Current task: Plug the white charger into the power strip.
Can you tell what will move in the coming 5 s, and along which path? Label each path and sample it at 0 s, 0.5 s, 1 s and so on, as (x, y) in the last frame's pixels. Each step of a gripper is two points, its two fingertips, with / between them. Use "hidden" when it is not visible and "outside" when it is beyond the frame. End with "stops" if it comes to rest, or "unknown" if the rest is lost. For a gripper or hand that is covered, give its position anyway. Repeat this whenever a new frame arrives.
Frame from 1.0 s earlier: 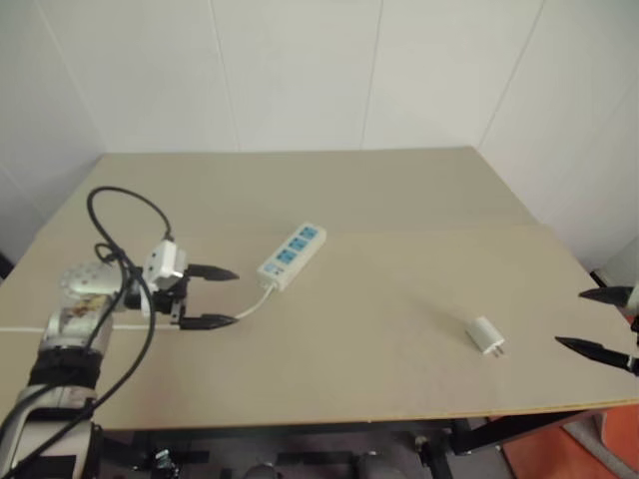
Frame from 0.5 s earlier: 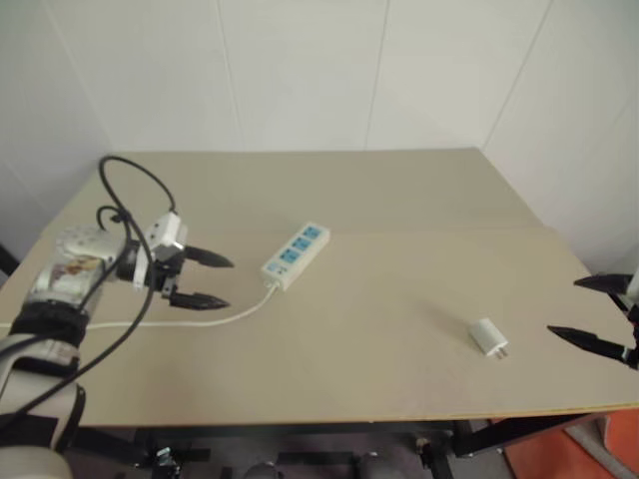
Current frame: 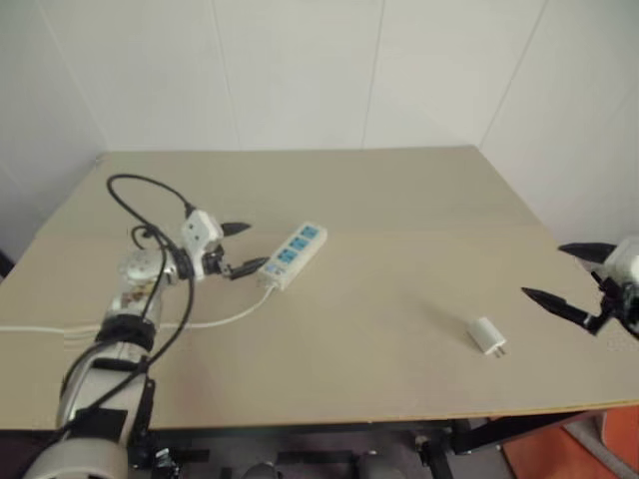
white power strip with blue sockets: (294, 255) (302, 254) (302, 254) (306, 255) (313, 263) (363, 330) (367, 335) (373, 339) stops
white charger: (486, 335) (494, 340) (493, 340) (494, 341) (494, 341) (496, 342) (498, 343) (497, 342) (500, 343) (499, 341) (489, 338)
left gripper: (252, 226)/(271, 257) (266, 242)/(295, 265) (272, 256)/(301, 273) (277, 259)/(305, 274) (285, 264)/(309, 284) (326, 309)/(330, 346) (328, 314)/(334, 351) (334, 318)/(340, 356) (336, 322)/(342, 360) (333, 321)/(339, 359) (331, 321)/(336, 359)
right gripper: (557, 247)/(520, 288) (483, 243)/(445, 278) (471, 255)/(430, 282) (459, 261)/(420, 288) (457, 264)/(418, 290) (500, 266)/(463, 289) (504, 294)/(479, 310) (487, 310)/(478, 322) (472, 323)/(468, 334) (476, 321)/(471, 332) (477, 317)/(469, 328)

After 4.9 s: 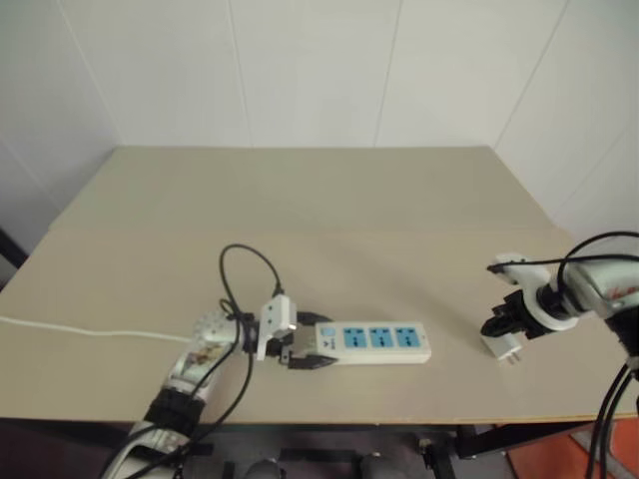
white power strip with blue sockets: (372, 342) (361, 340) (349, 338) (338, 335) (335, 334) (332, 333) (332, 333) (332, 334) (331, 336) stops
white charger: (501, 342) (439, 320) (377, 298) (332, 291) (324, 300) (317, 307) (315, 310) (313, 313) (313, 317) stops
left gripper: (333, 321)/(338, 359) (322, 320)/(328, 357) (311, 318)/(317, 355) (301, 316)/(307, 353) (297, 315)/(303, 351) (296, 314)/(302, 350) (296, 314)/(302, 350) (296, 316)/(302, 352) (294, 317)/(301, 353) (293, 319)/(300, 356) (293, 320)/(300, 358)
right gripper: (488, 321)/(480, 332) (430, 301)/(424, 313) (372, 280)/(368, 294) (329, 273)/(327, 289) (321, 283)/(318, 299) (314, 290)/(311, 306) (311, 294)/(309, 311) (310, 297)/(308, 313) (310, 301)/(307, 317) (310, 304)/(307, 322) (307, 302)/(309, 343)

